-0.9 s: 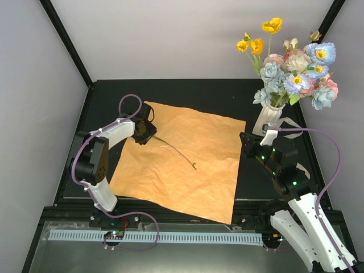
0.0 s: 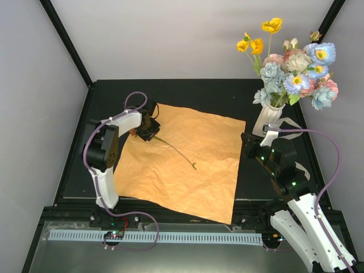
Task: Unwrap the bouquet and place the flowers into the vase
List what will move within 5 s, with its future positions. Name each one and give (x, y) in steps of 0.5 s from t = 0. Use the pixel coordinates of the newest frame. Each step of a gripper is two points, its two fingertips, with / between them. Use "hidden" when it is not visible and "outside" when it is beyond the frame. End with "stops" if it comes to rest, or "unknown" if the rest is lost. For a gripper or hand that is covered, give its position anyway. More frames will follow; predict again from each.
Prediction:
orange rose stem: (159, 142) (159, 141) (162, 135) (172, 129) (187, 130) (190, 136) (192, 135) (227, 118) (264, 101) (296, 88) (317, 83)
robot's left gripper: (151, 138)/(155, 134) (154, 136)/(154, 136) (155, 129)/(155, 129) (171, 120)/(171, 120) (186, 136)/(186, 136) (188, 145)/(188, 145) (188, 146)/(188, 149) (180, 136)/(185, 149) (152, 128)/(169, 139) (146, 128)/(164, 139) (144, 128)/(163, 140)
robot's right gripper: (242, 134)/(248, 135) (242, 134)/(248, 134) (241, 134)/(247, 135) (222, 138)/(228, 137) (204, 132)/(210, 130) (186, 134)/(191, 131) (188, 133)/(188, 133) (211, 114)/(211, 114) (254, 92)/(254, 92) (296, 92)/(296, 92) (314, 82)/(314, 82)

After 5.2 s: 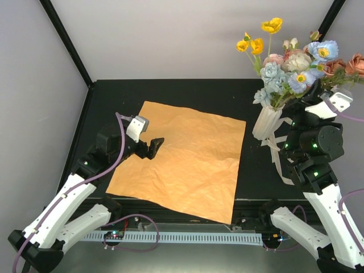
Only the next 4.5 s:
orange rose stem: (324, 81) (327, 81) (327, 81) (320, 85) (309, 89) (302, 94) (299, 97) (297, 101) stops
robot's left gripper: (144, 128)/(163, 139) (144, 128)/(163, 140) (144, 128)/(163, 140) (144, 128)/(163, 140) (144, 128)/(163, 140) (144, 128)/(163, 140) (144, 128)/(163, 140) (144, 128)/(163, 140) (143, 128)/(162, 138) (139, 126)/(158, 134)
robot's right gripper: (319, 80)/(319, 80) (329, 79)/(329, 79) (326, 77)/(326, 77) (316, 82)/(316, 82) (307, 86)/(307, 86) (300, 93)/(300, 93) (295, 93)/(295, 93) (289, 96)/(295, 99) (272, 110)/(291, 118) (239, 130)/(257, 130)

